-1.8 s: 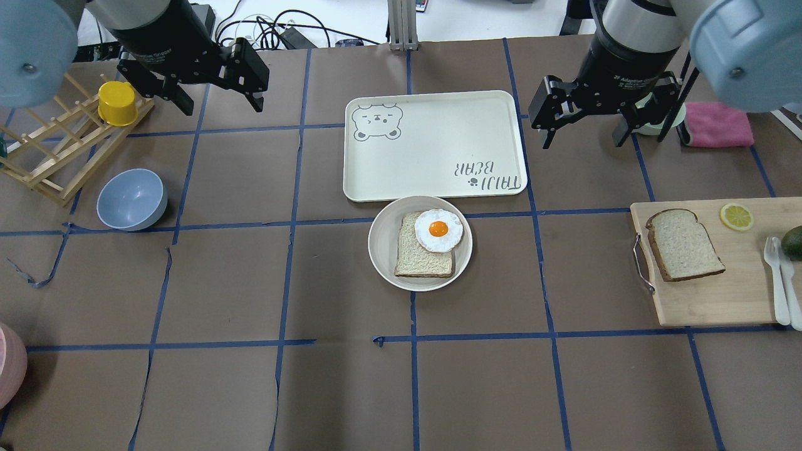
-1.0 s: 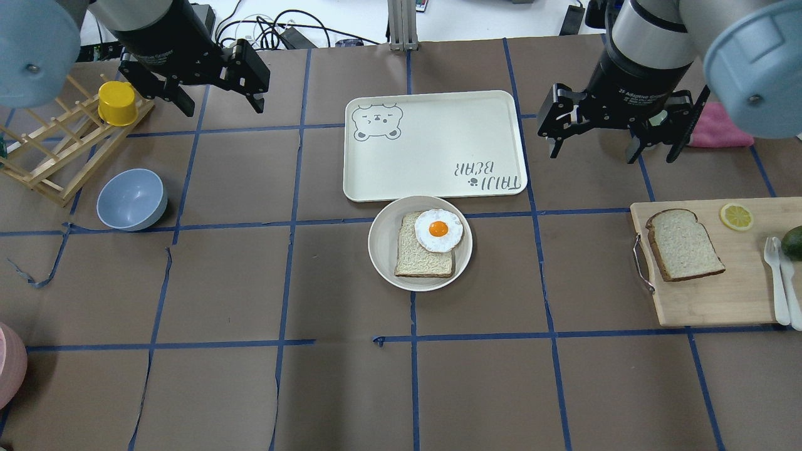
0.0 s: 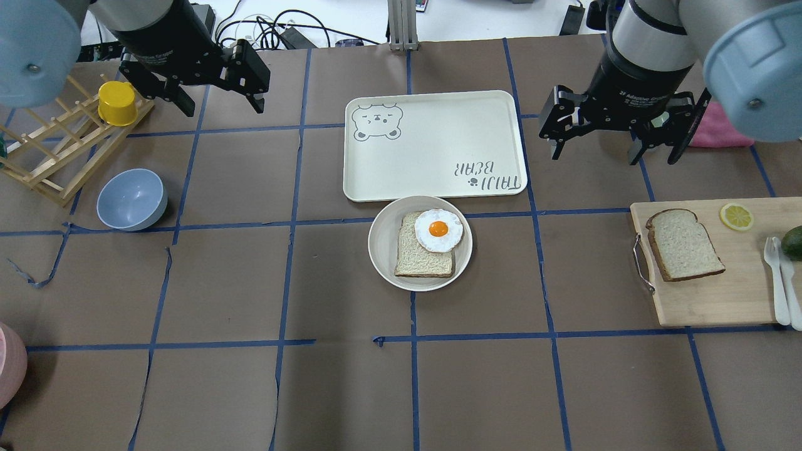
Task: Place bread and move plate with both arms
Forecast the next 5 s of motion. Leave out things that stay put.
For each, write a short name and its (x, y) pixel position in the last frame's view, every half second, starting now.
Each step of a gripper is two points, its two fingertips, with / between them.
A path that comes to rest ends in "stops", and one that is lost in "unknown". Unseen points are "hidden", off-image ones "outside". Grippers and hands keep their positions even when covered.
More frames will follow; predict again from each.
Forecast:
robot's right gripper: (557, 154)/(627, 160) (559, 158)/(629, 163) (560, 156)/(630, 161) (572, 154)/(643, 157) (621, 159)/(691, 166) (631, 193)/(694, 203) (620, 204)/(672, 212) (643, 220)/(672, 224) stops

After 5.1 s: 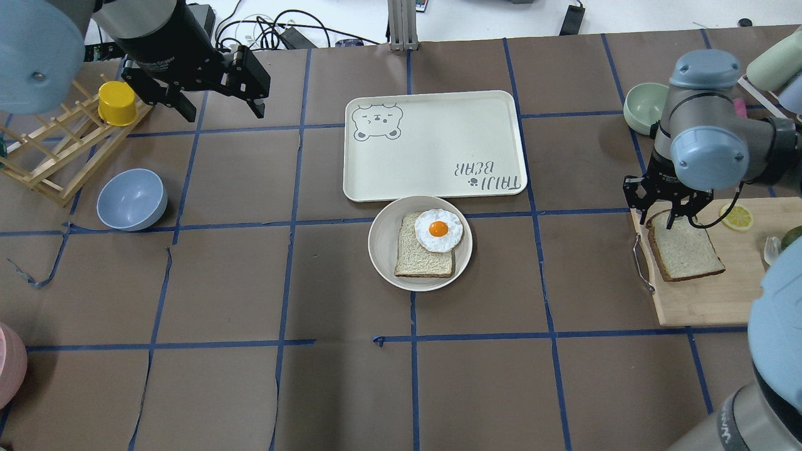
bread slice with dark crust: (684, 246) (686, 246) (694, 251) (697, 251) (702, 230) (652, 204) (540, 199) (461, 216) (436, 226) (433, 234) (430, 236)
robot's right gripper: (644, 221)/(669, 225) (647, 224)/(668, 228) (662, 229)/(667, 231) (668, 230)/(672, 231) (684, 208)/(687, 208) (651, 172)/(654, 173) (528, 165)/(530, 167) (455, 181)/(457, 183) (430, 194)/(431, 195) (421, 204)/(423, 206) (417, 207)/(419, 208)

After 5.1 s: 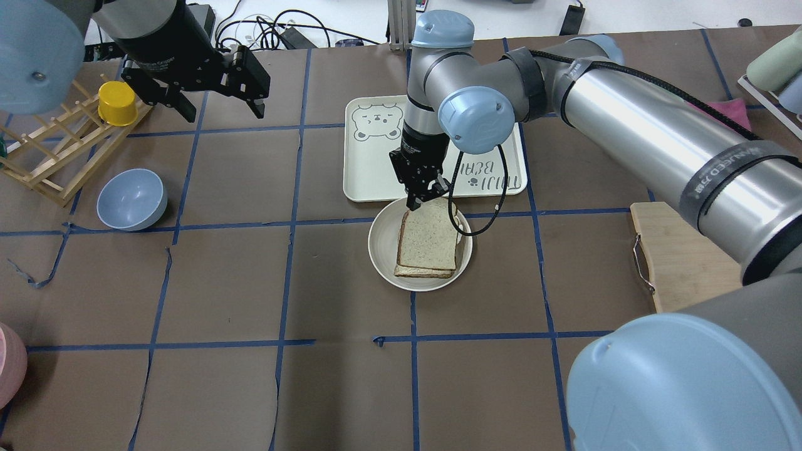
robot's left gripper: (197, 117)/(259, 113) (197, 118)/(260, 113) (197, 118)/(260, 113) (198, 119)/(261, 114) (242, 156)/(301, 150) (288, 201)/(338, 192) (325, 234)/(371, 222) (335, 245)/(379, 233) (341, 245)/(381, 235) (353, 247)/(385, 238) (376, 247)/(380, 246)
robot's right gripper: (414, 206)/(415, 207) (407, 205)/(410, 207) (399, 194)/(422, 212) (433, 158)/(478, 180) (494, 131)/(550, 141) (515, 128)/(576, 134) (532, 120)/(595, 121) (558, 124)/(624, 124) (568, 139)/(637, 142) stops

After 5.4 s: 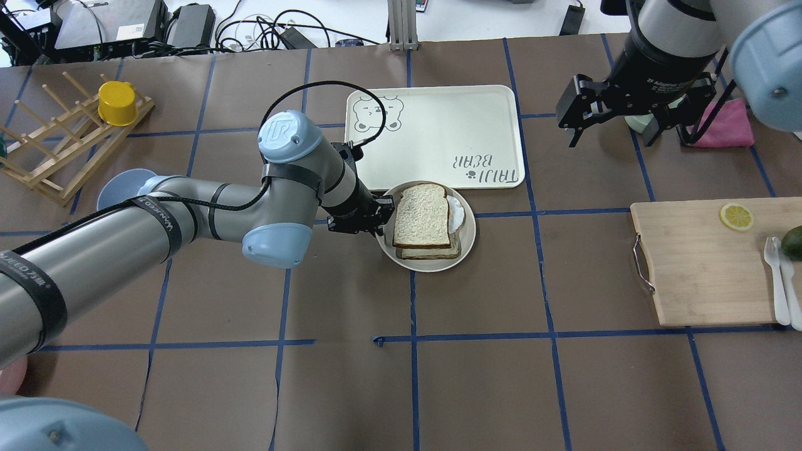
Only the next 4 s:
bread slice with dark crust: (422, 217) (419, 190) (413, 158) (419, 140) (425, 122) stops
round cream plate: (425, 225) (421, 200) (416, 168) (423, 150) (430, 131) (433, 123) stops
pale bread slice: (429, 228) (425, 203) (421, 172) (427, 153) (432, 134) (434, 126) stops
fried egg: (441, 213) (437, 188) (433, 156) (438, 138) (443, 121) (445, 113) stops
robot's left gripper: (377, 232)/(380, 232) (372, 210)/(374, 209) (367, 176)/(369, 175) (381, 135)/(383, 134) (389, 129)/(391, 128) (388, 133)/(391, 131) (359, 115)/(384, 104) (261, 104)/(304, 101) (196, 117)/(250, 118)

